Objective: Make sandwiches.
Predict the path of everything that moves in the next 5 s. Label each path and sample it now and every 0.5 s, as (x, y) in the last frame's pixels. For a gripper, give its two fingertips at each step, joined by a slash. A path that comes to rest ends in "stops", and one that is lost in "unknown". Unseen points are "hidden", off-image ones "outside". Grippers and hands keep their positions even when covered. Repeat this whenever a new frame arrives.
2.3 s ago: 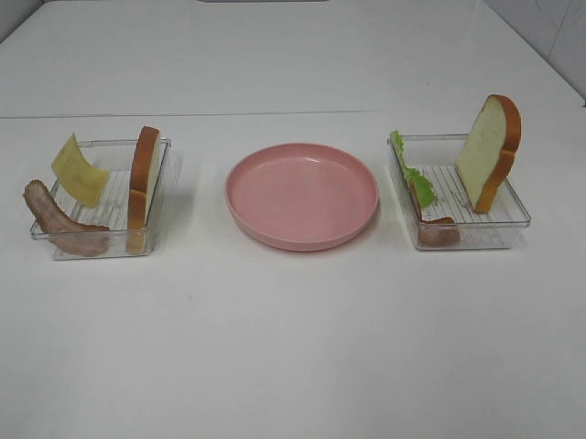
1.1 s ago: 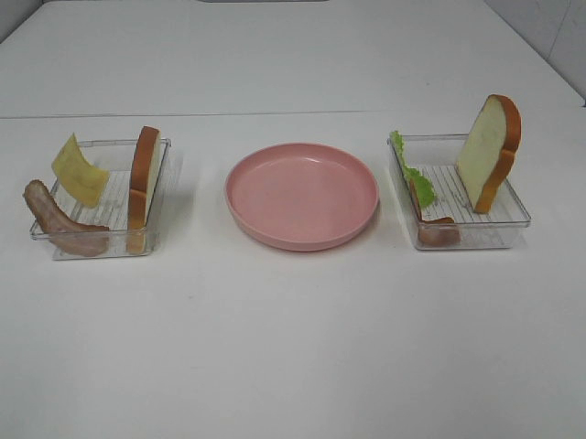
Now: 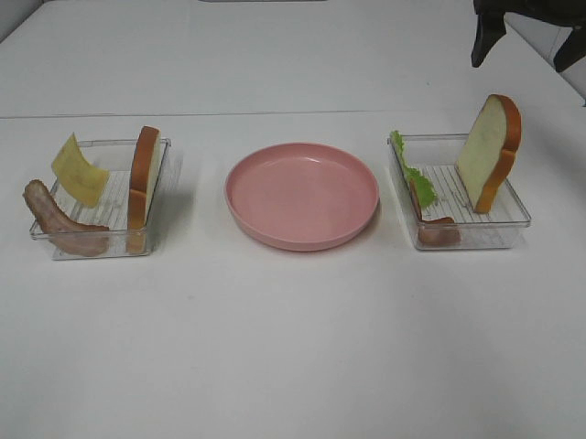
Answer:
white bread slice: (489, 154) (489, 154) (489, 154) (488, 153) (496, 132) (511, 52) (397, 67) (297, 141) (290, 162) (283, 182) (293, 181)
right gripper: (475, 67)/(558, 71) (468, 104)/(537, 107) (465, 134)/(518, 135) (478, 134)/(507, 128) (489, 109)/(510, 103) (505, 19)/(525, 13) (397, 31)/(416, 27) (298, 115)/(316, 111) (293, 136)/(310, 132) (287, 156)/(305, 154) (285, 144)/(335, 157)

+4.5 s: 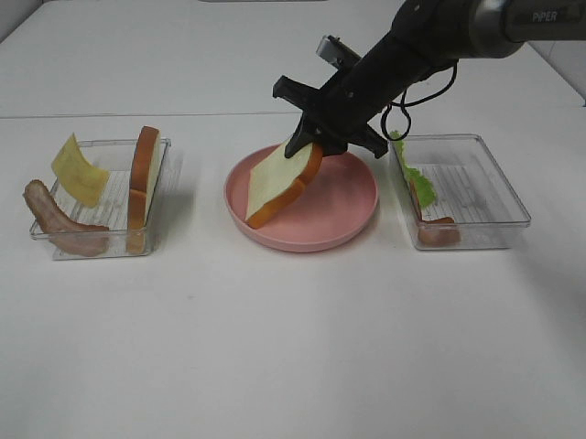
white bread slice: (283, 182) (293, 181) (301, 189) (307, 197) stops
green lettuce leaf: (413, 175) (413, 175) (413, 175) (413, 175) (413, 175) (413, 175) (413, 175) (415, 175) (412, 159) (387, 114) (354, 136)
right gripper: (287, 156)/(305, 154) (285, 144)/(335, 157) (318, 126)/(380, 132) (355, 115)/(421, 109) (364, 149)/(427, 137) (367, 165)/(425, 153) (377, 164)/(415, 155) (393, 161)/(412, 156) (404, 142)/(408, 140) (392, 99)/(397, 97) (363, 121)/(368, 119)

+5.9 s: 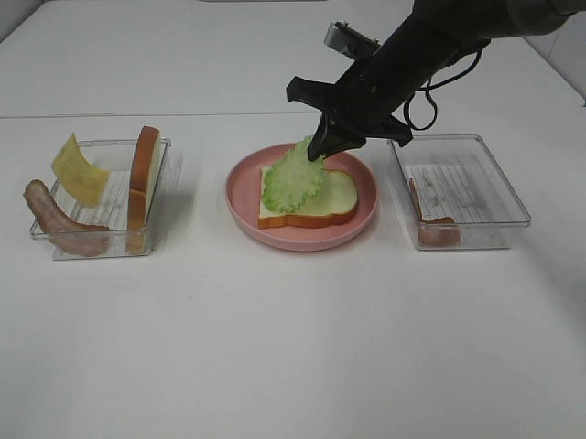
green lettuce leaf: (295, 177) (309, 192) stops
brown bacon strip: (430, 220) (430, 220) (430, 220) (430, 220) (430, 220) (430, 220) (430, 220) (431, 221) (433, 221) (399, 177) (335, 123)
right gripper: (310, 160)/(316, 159) (293, 155)/(347, 167) (317, 125)/(392, 128) (346, 109)/(428, 105) (388, 180)/(471, 175) (385, 203)/(463, 202) (392, 209)/(447, 209) (404, 212)/(434, 211) (413, 212)/(426, 211) (392, 166)/(398, 164) (340, 111)/(346, 110)

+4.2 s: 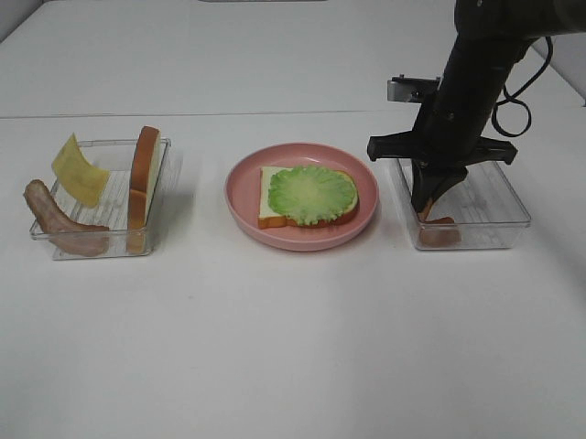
brown bacon strip: (434, 221) (376, 147) (300, 136) (267, 155) (274, 164) (286, 174) (299, 187) stops
right gripper: (417, 212)/(422, 210) (375, 135)/(382, 133) (301, 126)/(308, 124) (268, 145)/(274, 145) (277, 155)/(283, 154) (297, 165)/(302, 164) (282, 171)/(340, 159) (295, 155)/(370, 137) (448, 118)/(534, 116) (491, 179)/(584, 176) outside

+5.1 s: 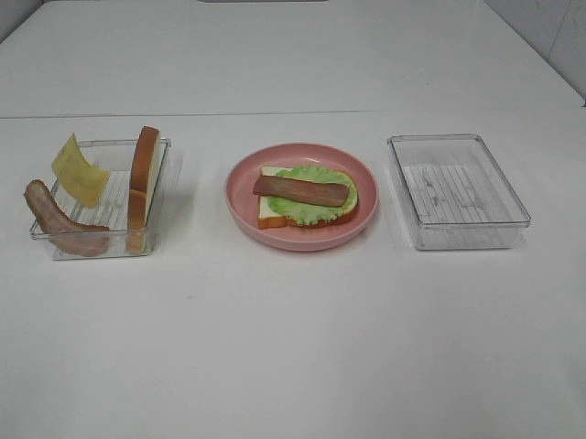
left gripper: outside outside outside outside outside outside outside outside (4, 193)/(56, 196) (14, 199)/(65, 203) (25, 202)/(61, 204)

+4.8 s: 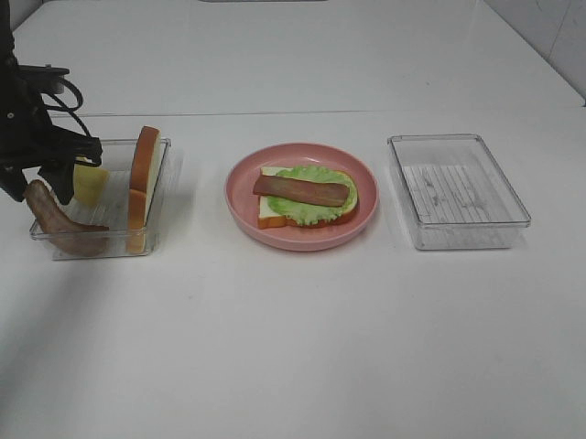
brown bacon strip: (62, 225) (64, 226) (65, 227) (61, 187) (80, 113) (175, 48) (275, 34) (351, 94) (366, 145) (352, 170) (328, 177)
left gripper: (20, 201)/(65, 204) (31, 202)/(56, 204) (41, 203)/(47, 204) (38, 163)/(45, 163) (49, 83)/(56, 81) outside outside (343, 67)/(349, 63) (363, 124)/(370, 121) (343, 153)/(349, 149) (299, 164)/(305, 161)

